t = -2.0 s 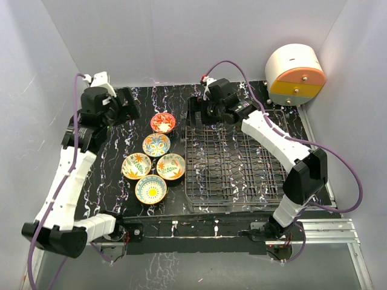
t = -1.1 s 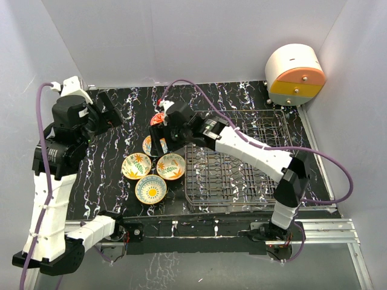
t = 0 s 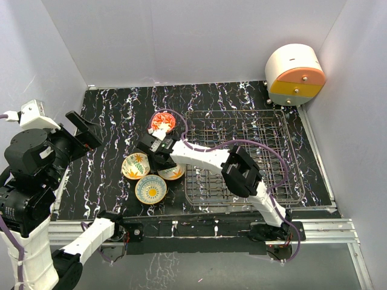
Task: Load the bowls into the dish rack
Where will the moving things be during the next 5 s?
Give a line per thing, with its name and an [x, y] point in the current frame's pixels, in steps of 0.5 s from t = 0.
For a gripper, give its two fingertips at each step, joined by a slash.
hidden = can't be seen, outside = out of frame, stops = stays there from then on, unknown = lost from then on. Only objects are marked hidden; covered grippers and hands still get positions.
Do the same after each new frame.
cream bowl with orange flower: [171, 167] [171, 166] [173, 163] [174, 156] [197, 129] [243, 120] [244, 119] [243, 125] [244, 127] [251, 134] [257, 140]
robot's left gripper: [73, 136]/[98, 123] [74, 136]/[99, 124] [76, 137]/[101, 125] [77, 137]/[101, 125] [80, 131]/[105, 121] [91, 122]/[115, 112] [99, 121]/[122, 111] [104, 120]/[125, 109] [106, 117]/[128, 107] [109, 116]/[130, 107] [110, 115]/[131, 106]
robot's right gripper: [158, 170]/[168, 167] [159, 169]/[164, 167] [161, 167]/[164, 166] [158, 156]/[159, 156] [187, 126]/[188, 126] [242, 113]/[243, 113] [248, 112]/[248, 112] [246, 119]/[246, 120] [250, 120]/[250, 121] [259, 122]/[260, 125] [264, 121]/[270, 129]

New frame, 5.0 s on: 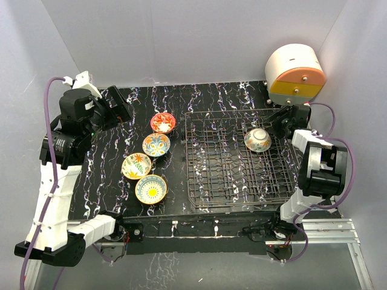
yellow bowl with sun pattern: [151, 189] [151, 189] [151, 189] hidden hidden hidden [189, 138] [215, 143] [249, 150] [249, 157] [254, 161]
robot's left gripper: [110, 115]/[132, 106] [111, 115]/[132, 107] [80, 113]/[104, 101] [23, 144]/[45, 122] [24, 146]/[48, 124] [25, 145]/[50, 124] [45, 139]/[70, 122] [72, 128]/[97, 115] [81, 126]/[105, 114] [85, 123]/[108, 112] [89, 121]/[112, 110]
robot's right gripper: [265, 119]/[271, 128] [247, 107]/[257, 114] [154, 165]/[167, 158] [139, 206]/[150, 195] [145, 201]/[149, 196] [143, 196]/[144, 195] [171, 144]/[172, 144] [245, 139]/[245, 139] [248, 143]/[248, 143] [250, 147]/[250, 148] [253, 147]/[254, 149]

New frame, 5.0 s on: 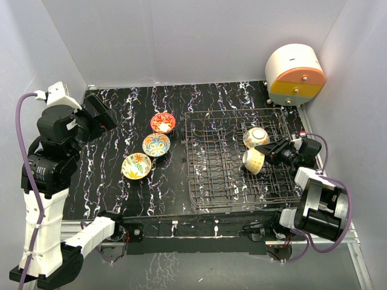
yellow bowl with sun pattern: [254, 161] [263, 165] [267, 169] stops
cream bowl with green leaves and orange flowers: [136, 166] [136, 166] [136, 166] [136, 166] [136, 166] [136, 166] hidden hidden [151, 149] [165, 131] [184, 121]
robot's left gripper: [89, 121]/[113, 110] [90, 120]/[114, 109] [92, 121]/[115, 110] [95, 120]/[118, 109] [75, 120]/[100, 108] [50, 136]/[76, 121] [51, 138]/[77, 123] [53, 139]/[80, 124] [54, 139]/[80, 124] [57, 137]/[83, 122] [62, 136]/[87, 122]
robot's right gripper: [256, 147]/[257, 150] [266, 148]/[269, 153] [275, 145]/[280, 151] [249, 124]/[256, 128] [162, 134]/[171, 132] [130, 177]/[138, 170] [131, 182]/[141, 171] [134, 186]/[141, 174] [133, 176]/[134, 176] [132, 169]/[133, 169] [183, 121]/[184, 121]

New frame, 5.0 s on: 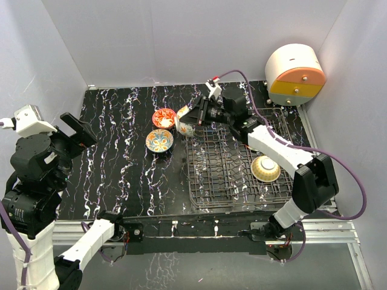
cream bowl with green leaves and orange flowers: [184, 121] [190, 125] [198, 130] [197, 130] [196, 129] [198, 129] [200, 130] [202, 133] [205, 139] stops
robot's left gripper: [61, 136]/[87, 122] [66, 133]/[92, 119] [68, 131]/[93, 118] [72, 129]/[97, 116] [73, 127]/[98, 115] [74, 126]/[99, 114] [77, 126]/[101, 115] stops
robot's right gripper: [180, 120]/[180, 120] [199, 118]/[199, 118] [200, 122]/[200, 122] [199, 117]/[199, 118] [198, 120]/[198, 121] [200, 122]/[200, 123] [203, 125]/[204, 127] [207, 125]/[211, 140] [205, 123]/[215, 139] [209, 133]/[223, 146] [208, 127]/[226, 136]

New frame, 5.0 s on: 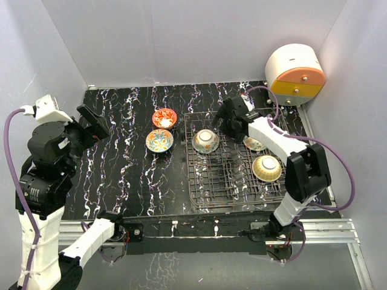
blue and orange patterned bowl: [160, 141] [160, 141] hidden hidden [160, 140] [155, 147] [193, 133] [204, 158] [199, 157] stops
robot's left gripper: [79, 128]/[103, 116] [70, 128]/[93, 115] [43, 140]/[66, 122] [46, 141]/[71, 124] [50, 138]/[75, 122] [53, 137]/[78, 121] [58, 136]/[82, 121] [64, 132]/[88, 117] [66, 129]/[90, 115] [68, 129]/[92, 115] [70, 128]/[94, 114]
robot's right gripper: [211, 129]/[228, 139] [148, 130]/[169, 127] [147, 157]/[163, 148] [150, 155]/[162, 145] [155, 148]/[155, 148] [146, 151]/[147, 150] [190, 133]/[191, 133] [203, 150]/[203, 150] [199, 146]/[199, 147] [198, 146]/[198, 147] [202, 150]/[202, 152]

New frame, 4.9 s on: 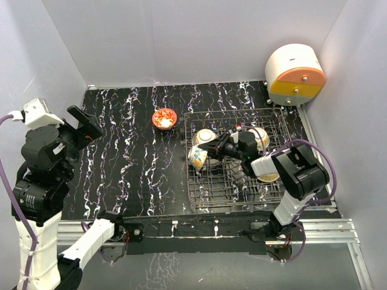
blue and orange patterned bowl: [198, 157] [201, 159] [208, 168] [209, 171] stops
robot's right gripper: [199, 147]/[199, 148] [206, 151]/[207, 154] [211, 151]/[217, 157] [215, 154]/[230, 166] [210, 132]/[227, 140] [175, 121]/[195, 122] [196, 131]/[217, 130] [198, 140]/[215, 138] [198, 137]/[213, 135] [200, 136]/[211, 134] [200, 134]/[210, 133]

